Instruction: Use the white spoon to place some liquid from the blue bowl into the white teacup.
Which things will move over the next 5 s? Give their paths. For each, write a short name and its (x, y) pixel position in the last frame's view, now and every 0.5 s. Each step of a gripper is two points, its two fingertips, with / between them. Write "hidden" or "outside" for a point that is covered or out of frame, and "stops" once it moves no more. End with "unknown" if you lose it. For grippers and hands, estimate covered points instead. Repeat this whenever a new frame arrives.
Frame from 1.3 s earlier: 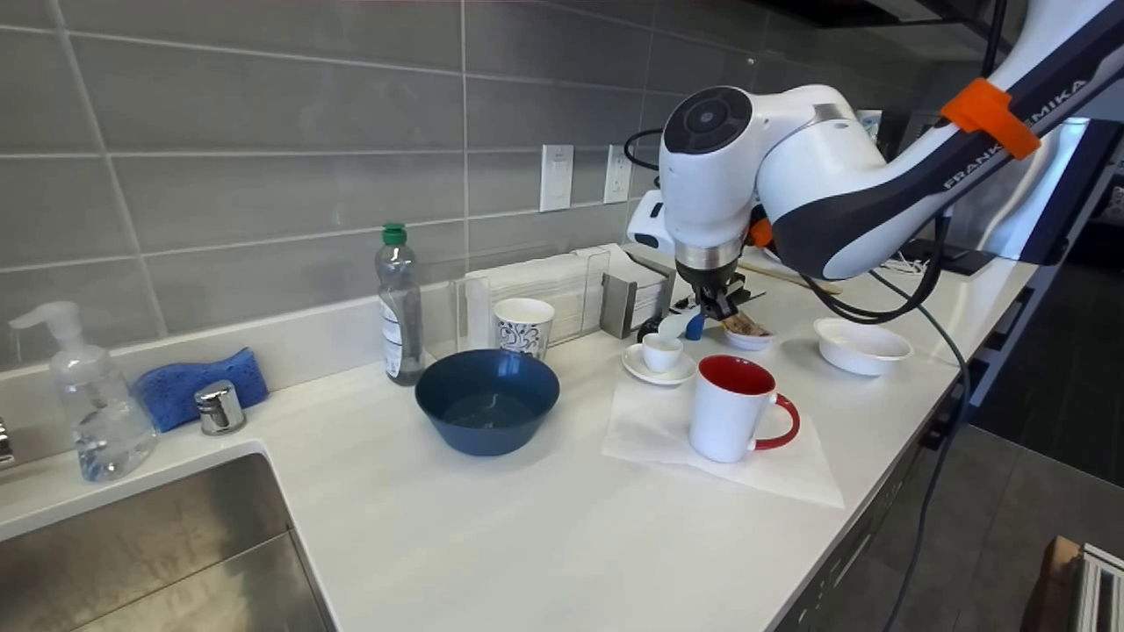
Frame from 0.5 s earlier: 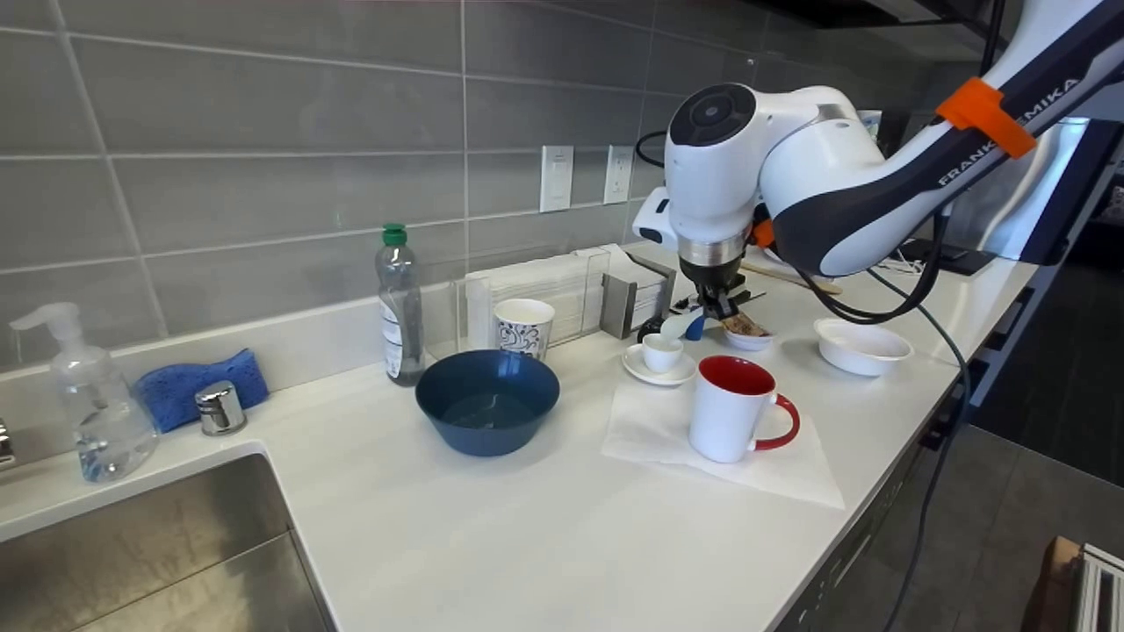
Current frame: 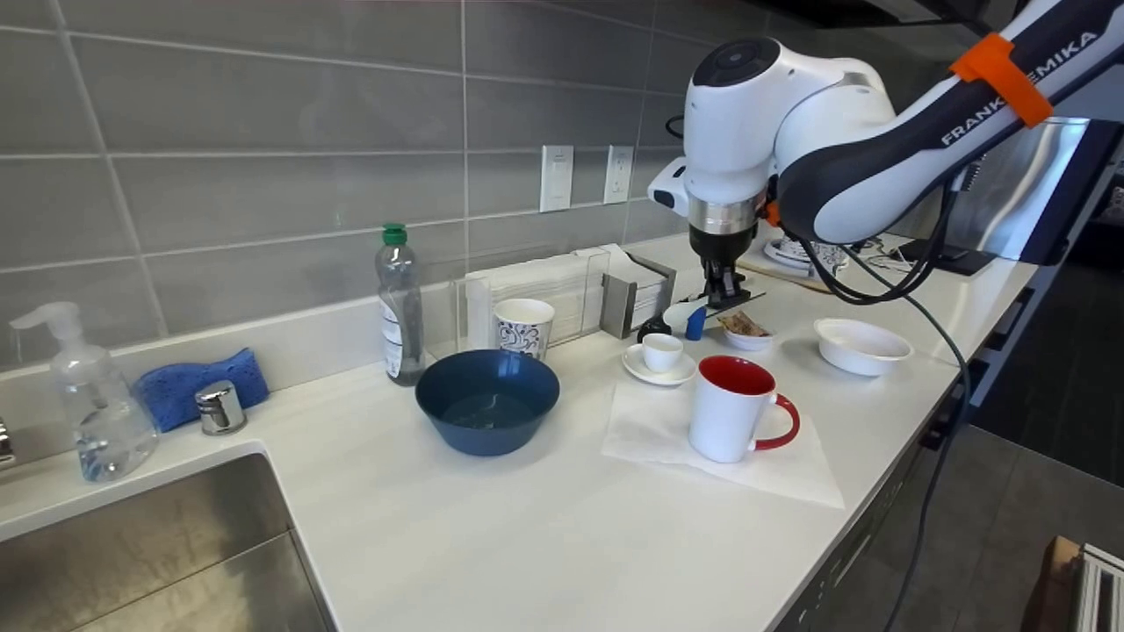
white plastic spoon: (713, 307) (721, 309) (729, 311) (746, 319) (768, 343) (769, 357) (767, 367) (767, 379) (767, 388) stops
gripper: (711, 294)/(713, 300) (721, 301)/(723, 307) (742, 305)/(744, 310) (757, 316)/(759, 321) (767, 342)/(770, 346) (766, 359)/(769, 363) (765, 365)/(768, 369) (761, 392)/(764, 396) (761, 403)/(764, 407) (752, 386)/(763, 401) (767, 338)/(787, 362)

